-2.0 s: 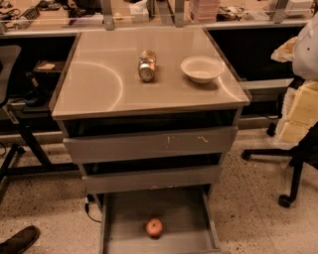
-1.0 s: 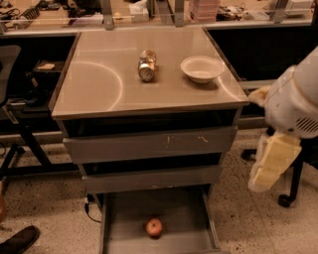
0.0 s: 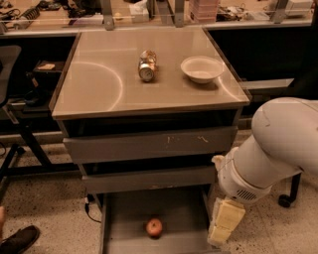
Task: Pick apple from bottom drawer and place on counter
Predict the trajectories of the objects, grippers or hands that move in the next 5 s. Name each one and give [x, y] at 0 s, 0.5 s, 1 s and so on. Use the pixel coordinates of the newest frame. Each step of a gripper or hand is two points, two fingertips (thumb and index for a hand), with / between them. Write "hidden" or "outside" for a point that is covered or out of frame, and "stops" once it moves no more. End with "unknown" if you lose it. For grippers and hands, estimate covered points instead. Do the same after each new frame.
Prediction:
robot gripper: [212, 243]/[213, 159] [203, 243]/[209, 172] [198, 240]/[207, 178] [192, 236]/[203, 180] [182, 232]/[193, 182] [175, 233]/[186, 187] [174, 236]/[185, 191] [170, 237]/[180, 196] [166, 238]/[173, 199] [164, 239]/[172, 200] [161, 241]/[167, 204]
human hand: [0, 218]/[2, 208] [4, 213]/[20, 202] outside outside [0, 229]/[9, 221] outside outside outside outside outside outside

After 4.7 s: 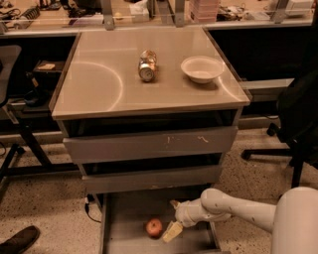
robot gripper: [164, 241]/[170, 202] [159, 242]/[165, 205] [156, 242]/[162, 206] [155, 241]/[160, 206] [153, 241]/[158, 206] [150, 240]/[156, 209] [148, 240]/[154, 212] [145, 235]/[151, 216] [146, 234]/[152, 216] [146, 232]/[151, 214] [143, 232]/[149, 212]

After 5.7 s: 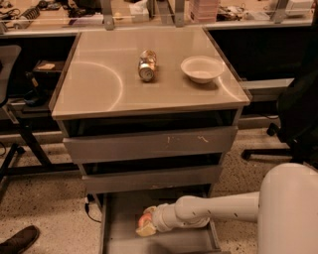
red apple: [148, 222] [145, 223] [143, 218] [141, 208] [138, 197] [135, 186] [130, 170] [126, 160] [121, 142] [107, 112] [103, 99]
robot gripper: [137, 233]/[144, 211] [135, 235]/[142, 212] [132, 230]/[140, 206] [129, 221]/[137, 197] [125, 210]/[134, 185] [122, 200]/[130, 174] [117, 184]/[126, 157] [113, 175]/[122, 148] [106, 158]/[116, 129] [91, 130]/[103, 96] [86, 118]/[98, 81]

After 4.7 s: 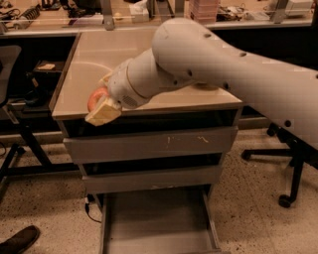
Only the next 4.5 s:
red apple: [102, 102] [102, 97] [98, 89] [94, 81] [91, 79] [93, 81] [93, 83] stops
robot gripper: [86, 120]/[98, 84] [86, 115]/[98, 80] [83, 104]/[93, 72] [79, 94]/[88, 65] [77, 90]/[86, 63] [80, 90]/[88, 66] [80, 91]/[89, 68] stops

